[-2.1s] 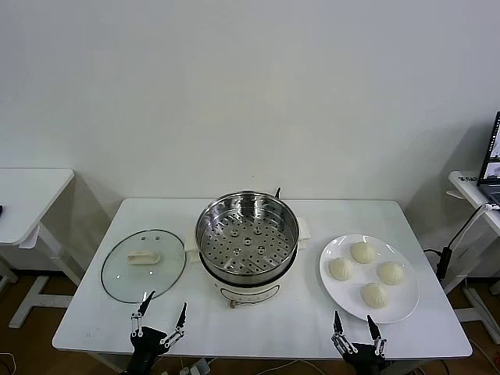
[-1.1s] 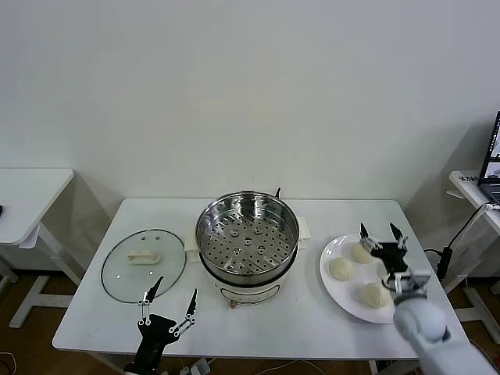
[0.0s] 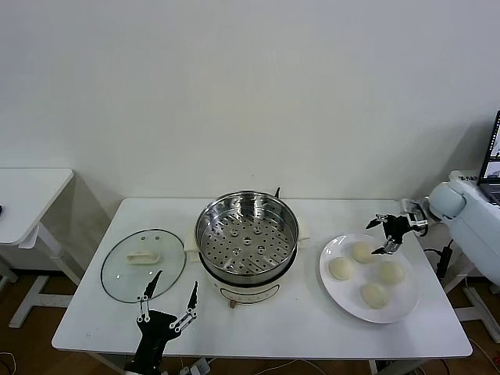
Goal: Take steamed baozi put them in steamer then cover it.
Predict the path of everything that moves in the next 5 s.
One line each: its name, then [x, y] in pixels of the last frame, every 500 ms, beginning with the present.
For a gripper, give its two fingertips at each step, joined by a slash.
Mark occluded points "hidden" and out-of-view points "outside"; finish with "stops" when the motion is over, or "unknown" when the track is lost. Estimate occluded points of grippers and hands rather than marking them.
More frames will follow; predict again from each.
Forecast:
white baozi: [362, 252] [362, 252] [362, 252] [362, 252] [348, 220] [287, 188] [257, 206] [249, 218] stops
robot's left gripper: [159, 271]/[197, 282] [160, 273]/[198, 283] [162, 275]/[199, 286] [162, 274]/[199, 284] [162, 271]/[200, 282] [160, 270]/[199, 280] [155, 268]/[195, 278] [150, 267]/[191, 275] [149, 264]/[190, 273] [155, 266]/[195, 275] [158, 267]/[198, 276]
robot's right gripper: [371, 229]/[376, 254] [368, 235]/[377, 259] [363, 237]/[372, 261] [364, 241]/[372, 260] [341, 206]/[353, 225] [277, 181]/[298, 193] [247, 203]/[270, 209] [239, 214]/[263, 219] [237, 209]/[265, 216] [298, 188]/[318, 210] [345, 235]/[358, 259]

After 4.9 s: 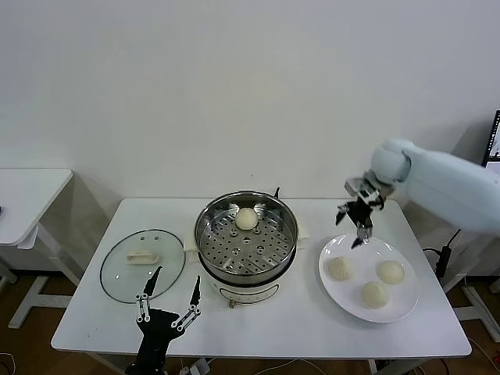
white baozi: [341, 269] [341, 269] [341, 268] [337, 259] [316, 216] [264, 213] [237, 228] [226, 239] stops
robot's left gripper: [158, 267]/[199, 276] [155, 265]/[195, 274] [155, 265]/[195, 275] [156, 263]/[196, 272] [162, 260]/[202, 270] [164, 258]/[204, 269] [165, 258]/[204, 268] [163, 257]/[203, 268] [165, 259]/[204, 270] stops
robot's right gripper: [341, 226]/[356, 250] [345, 251]/[355, 276] [340, 257]/[349, 280] [343, 252]/[352, 272] [320, 204]/[331, 223] [261, 206]/[271, 226] [234, 219]/[243, 239] [223, 227]/[233, 251] [229, 220]/[240, 246] [306, 206]/[321, 232] [365, 254]/[379, 281]

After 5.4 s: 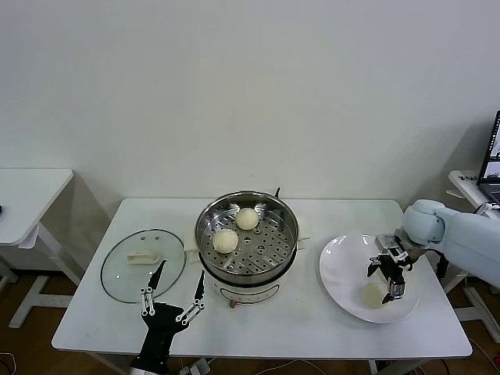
white baozi: [375, 295] [347, 267] [318, 240] [283, 221] [261, 248] [255, 259] stops
robot's right gripper: [371, 275]/[385, 302] [371, 282]/[381, 305] [346, 236]/[360, 257] [274, 215]/[297, 229] [247, 248]/[274, 250] [244, 262]/[271, 259] [239, 257]/[271, 254] [289, 195]/[317, 212] [371, 210]/[385, 235] [390, 243]/[400, 268] [391, 256]/[399, 281]

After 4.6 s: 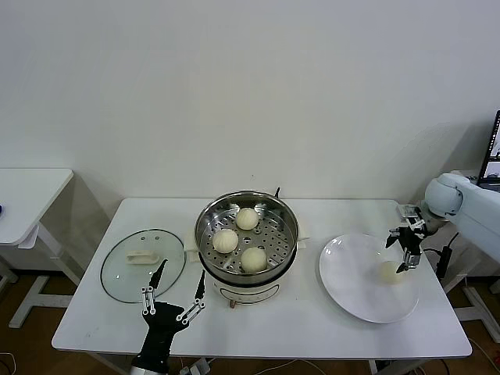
white baozi: [391, 273] [391, 273] [389, 269] [376, 240] [332, 216] [295, 215] [276, 227] [273, 233] stops
robot's left gripper: [164, 260]/[203, 270] [164, 261]/[203, 271] [162, 258]/[202, 268] [164, 255]/[204, 265] [165, 254]/[206, 265] [163, 252]/[204, 262] [160, 252]/[201, 262] [159, 251]/[200, 261] [155, 250]/[197, 259] [149, 240]/[190, 249] [141, 221]/[181, 231]
robot's right gripper: [390, 246]/[400, 272] [390, 258]/[399, 283] [391, 263]/[397, 285] [384, 244]/[391, 263] [333, 199]/[342, 218] [285, 205]/[295, 224] [274, 218]/[283, 236] [272, 223]/[282, 242] [270, 218]/[282, 241] [253, 190]/[260, 219] [284, 124]/[261, 149]

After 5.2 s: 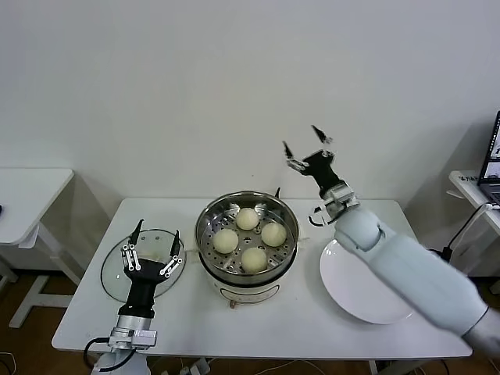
glass lid with cream handle: [144, 266] [144, 266] [144, 266] [144, 266] [144, 266] [144, 266] [141, 265] [156, 246] [182, 215] [227, 220] [245, 228]
robot's left gripper: [141, 220]/[178, 231] [138, 237]/[158, 253] [139, 248]/[149, 265] [139, 240]/[145, 257] [139, 235]/[144, 252] [141, 230]/[145, 243] [140, 240]/[142, 243] [132, 222]/[133, 224] [164, 179]/[166, 182] [228, 188]/[229, 192] [244, 193]/[244, 196]
robot's right gripper: [316, 125]/[286, 141] [382, 173]/[350, 172] [397, 215]/[365, 210] [403, 229]/[371, 224] [402, 234]/[370, 229] [404, 236]/[372, 230] [403, 234]/[371, 228] [400, 232]/[368, 227] [397, 230]/[365, 225] [400, 232]/[368, 227] [398, 234]/[367, 228]

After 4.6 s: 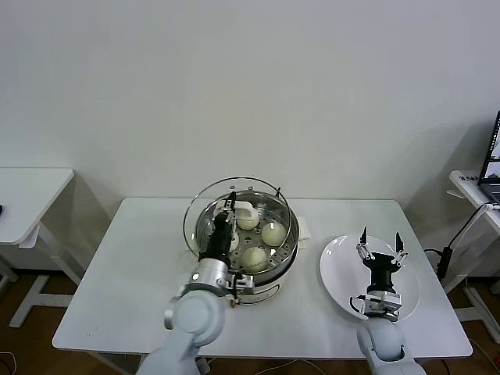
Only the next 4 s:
glass lid with cream handle: [237, 223] [247, 229] stops
robot's left gripper: [233, 190]/[234, 193] [245, 195]/[245, 198] [244, 200]/[244, 203] [246, 200]/[247, 212] [239, 199]/[245, 224] [161, 178]/[191, 198] [133, 204]/[165, 213] [140, 215]/[171, 223] [143, 218]/[173, 226]
robot's right gripper: [399, 233]/[367, 227] [399, 234]/[367, 229] [397, 234]/[366, 228] [397, 235]/[366, 229] [395, 234]/[364, 228] [380, 243]/[350, 239] [371, 251]/[342, 248] [371, 257]/[343, 254] [372, 256]/[343, 253]

